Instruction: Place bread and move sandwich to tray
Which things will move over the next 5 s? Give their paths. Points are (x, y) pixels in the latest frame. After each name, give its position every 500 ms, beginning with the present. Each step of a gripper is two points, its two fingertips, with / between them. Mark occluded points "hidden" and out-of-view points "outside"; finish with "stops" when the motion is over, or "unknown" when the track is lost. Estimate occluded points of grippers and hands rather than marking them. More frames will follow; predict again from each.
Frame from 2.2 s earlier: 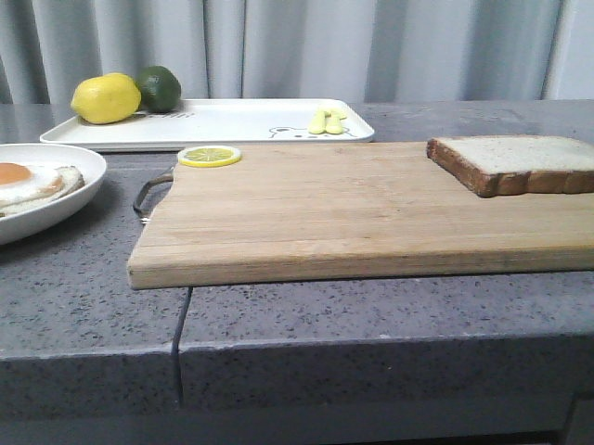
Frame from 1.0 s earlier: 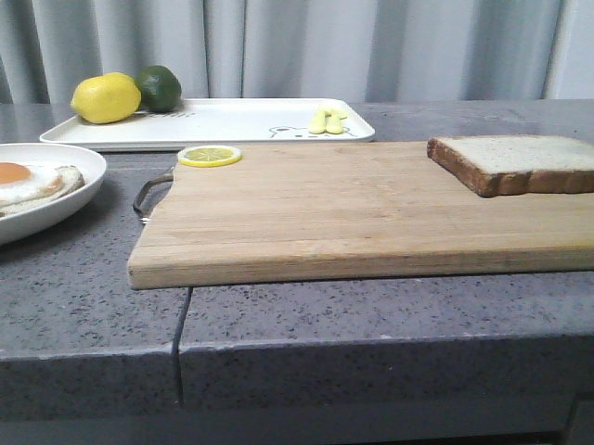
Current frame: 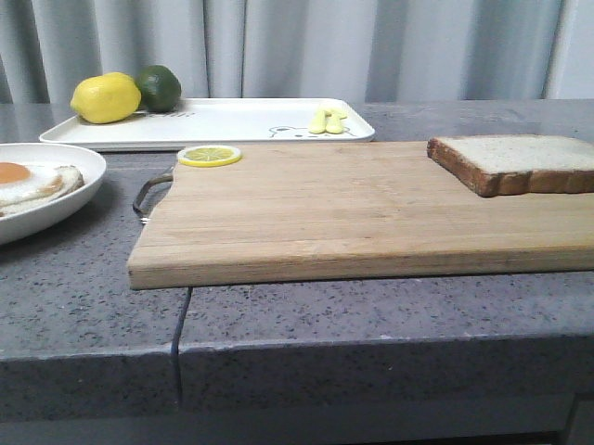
white bread slice: (522, 164) (522, 164) (522, 164) (522, 164) (441, 138) (308, 94) (175, 50) (61, 94) (27, 142) (20, 151) (20, 151)
robot's right gripper: outside outside outside outside (592, 149)/outside (548, 45)/(554, 54) (265, 10)/(272, 22) (74, 81)/(83, 93) (56, 104)/(81, 132) (73, 79)/(94, 95) outside

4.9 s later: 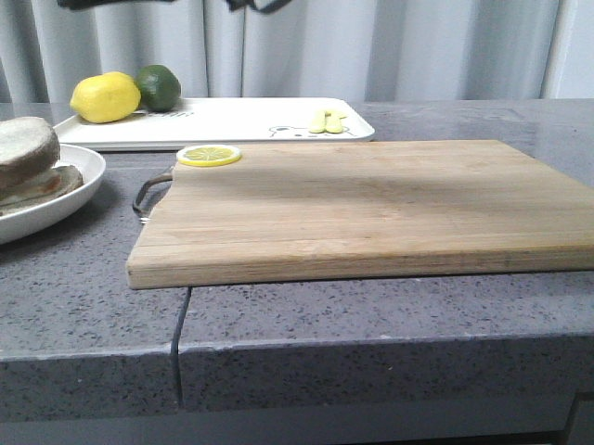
white bread slice: (20, 151) (20, 151) (20, 151) (20, 151) (20, 151) (19, 151) (13, 152) (41, 134) (120, 90) (200, 45) (226, 89)
round white plate: (37, 192) (37, 192) (37, 192) (37, 192) (37, 192) (35, 192) (27, 193) (49, 173) (119, 121) (188, 69) (216, 106)
toast with fried egg: (30, 188) (30, 188) (30, 188) (30, 188) (30, 188) (28, 189) (21, 193) (17, 196) hidden hidden hidden
robot's left gripper: outside outside outside outside outside outside outside outside outside (141, 31)/(142, 30) (183, 80)/(184, 79)

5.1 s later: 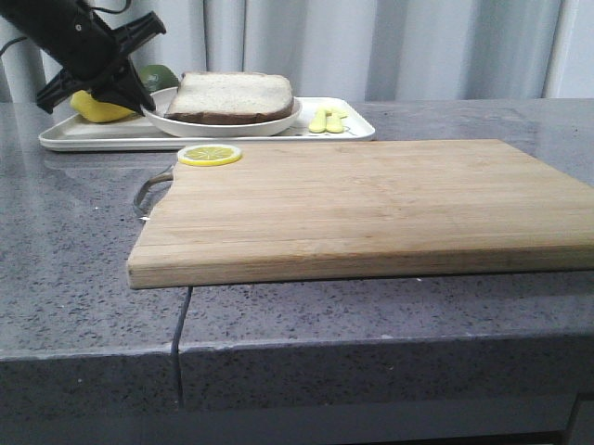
robot's left gripper: (184, 87)/(185, 86) (167, 86)/(181, 74) outside outside outside outside outside outside outside stops

